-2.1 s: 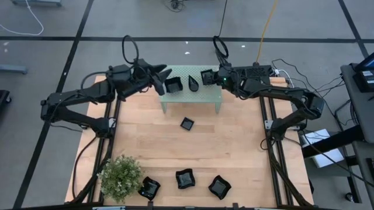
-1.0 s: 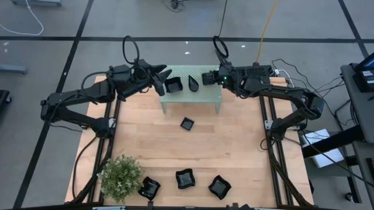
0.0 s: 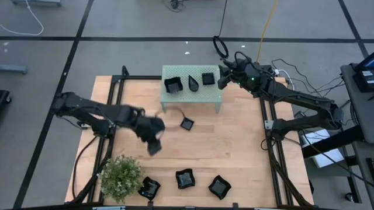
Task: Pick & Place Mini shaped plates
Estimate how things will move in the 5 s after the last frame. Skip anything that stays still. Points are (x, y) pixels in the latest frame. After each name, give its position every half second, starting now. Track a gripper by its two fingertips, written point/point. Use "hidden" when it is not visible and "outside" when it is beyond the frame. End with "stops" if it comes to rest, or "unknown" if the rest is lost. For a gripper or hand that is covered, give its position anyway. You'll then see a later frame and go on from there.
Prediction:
black wavy square dish: (149, 188) (149, 188) (149, 188) (154, 181) (158, 173) (171, 132) (174, 82) (172, 77) (172, 79) (174, 82) (176, 85)
robot's left gripper: (159, 143)/(161, 148) (157, 177)/(154, 183) (158, 178)/(156, 184) (155, 183)/(154, 185) (161, 176)/(161, 176) (174, 121)/(174, 122) (168, 78)/(168, 78) (164, 73)/(164, 73) (165, 78)/(166, 78) (167, 79)/(167, 79) (167, 80)/(169, 80)

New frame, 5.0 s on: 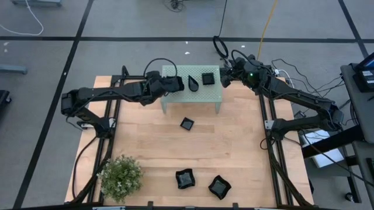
robot's left gripper: (167, 80)/(169, 80) (172, 76)/(178, 77) (182, 89)/(186, 92) (183, 113)/(186, 117) (176, 145)/(176, 151) (184, 165)/(185, 171) (183, 169)/(185, 173) (186, 172)/(186, 173) (185, 172)/(186, 173) (185, 172)/(186, 173) (184, 174)/(186, 177)
robot's right gripper: (224, 64)/(229, 61) (224, 70)/(228, 66) (225, 99)/(228, 96) (226, 133)/(227, 129) (222, 134)/(223, 131) (223, 135)/(223, 131) (223, 135)/(224, 131) (224, 136)/(224, 130) (224, 137)/(224, 132) (220, 139)/(220, 136) (220, 138)/(220, 135)

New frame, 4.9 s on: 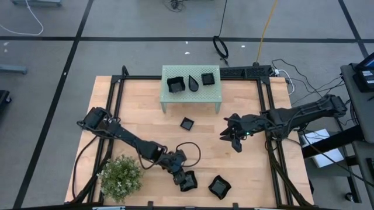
black wavy square dish: (188, 181) (189, 181) (192, 179) (196, 150) (180, 86) (178, 80) (175, 82) (175, 84) stops
robot's left gripper: (185, 173)/(186, 175) (184, 175)/(185, 179) (187, 178)/(187, 178) (195, 151)/(195, 151) (171, 85)/(171, 85) (172, 83)/(172, 83) (169, 87)/(169, 87) (168, 85)/(169, 85) (170, 85)/(174, 85) (186, 91)/(191, 93) (191, 109)/(194, 113)
robot's right gripper: (220, 138)/(220, 135) (220, 138)/(220, 135) (220, 138)/(220, 135) (220, 138)/(220, 135) (218, 119)/(218, 115) (224, 91)/(226, 88) (228, 84)/(231, 81) (228, 85)/(231, 81) (228, 85)/(231, 81) (227, 90)/(229, 86) (217, 114)/(218, 111)

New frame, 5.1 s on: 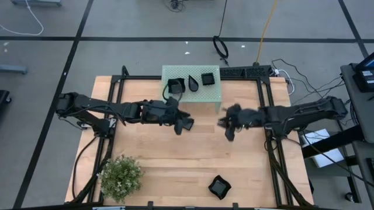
black wavy square dish: (220, 187) (220, 187) (221, 186) (214, 175) (203, 158) (191, 141) (191, 141) (191, 141) (192, 136) (195, 128) (189, 112)
robot's left gripper: (191, 115)/(194, 119) (186, 135)/(187, 141) (185, 140)/(185, 146) (184, 140)/(185, 146) (185, 140)/(185, 146) (184, 140)/(185, 146) (179, 135)/(181, 141) (183, 132)/(187, 137) (185, 136)/(189, 139) (194, 128)/(194, 129) (175, 83)/(175, 83)
robot's right gripper: (217, 123)/(218, 120) (222, 173)/(223, 169) (222, 181)/(222, 176) (224, 180)/(224, 180) (209, 155)/(209, 155) (194, 136)/(194, 136) (192, 135)/(194, 132) (208, 128)/(209, 123) (221, 120)/(222, 114) (225, 115)/(226, 110) (224, 107)/(226, 102)

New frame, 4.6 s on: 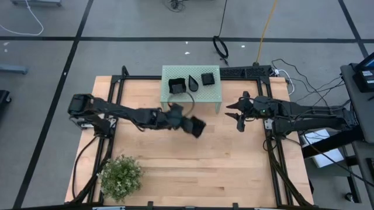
black wavy square dish: (195, 127) (187, 108) (179, 89) stops
robot's left gripper: (193, 120)/(193, 120) (174, 80)/(174, 80) (171, 80)/(172, 80) (171, 81)/(171, 81) (171, 73)/(177, 73) (185, 79)/(189, 82) (177, 85)/(177, 90) (164, 91)/(165, 96) (163, 95)/(164, 100) stops
robot's right gripper: (225, 113)/(226, 108) (224, 107)/(226, 102) (224, 102)/(226, 96) (225, 98)/(227, 93) (224, 98)/(227, 93) (210, 110)/(212, 106) (188, 122)/(190, 118) (182, 127)/(184, 122) (183, 129)/(185, 125) (186, 130)/(187, 127) (185, 128)/(185, 128)

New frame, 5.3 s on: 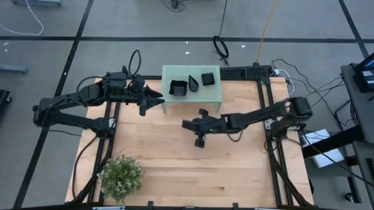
small black square dish: (188, 125) (205, 93) (207, 79) stops
robot's left gripper: (163, 95)/(164, 100) (162, 87)/(165, 92) (159, 81)/(163, 85) (158, 78)/(162, 82) (158, 78)/(162, 82) (158, 78)/(162, 82) (158, 79)/(162, 82) (155, 78)/(158, 81) (127, 74)/(126, 80) (115, 78)/(115, 84) (109, 76)/(110, 81)
robot's right gripper: (188, 128)/(188, 128) (206, 98)/(206, 98) (209, 82)/(209, 82) (208, 82)/(208, 82) (208, 81)/(208, 81) (208, 81)/(208, 81) (209, 83)/(209, 80) (214, 82)/(215, 78) (232, 81)/(234, 76) (234, 87)/(236, 84) (237, 93)/(239, 90)

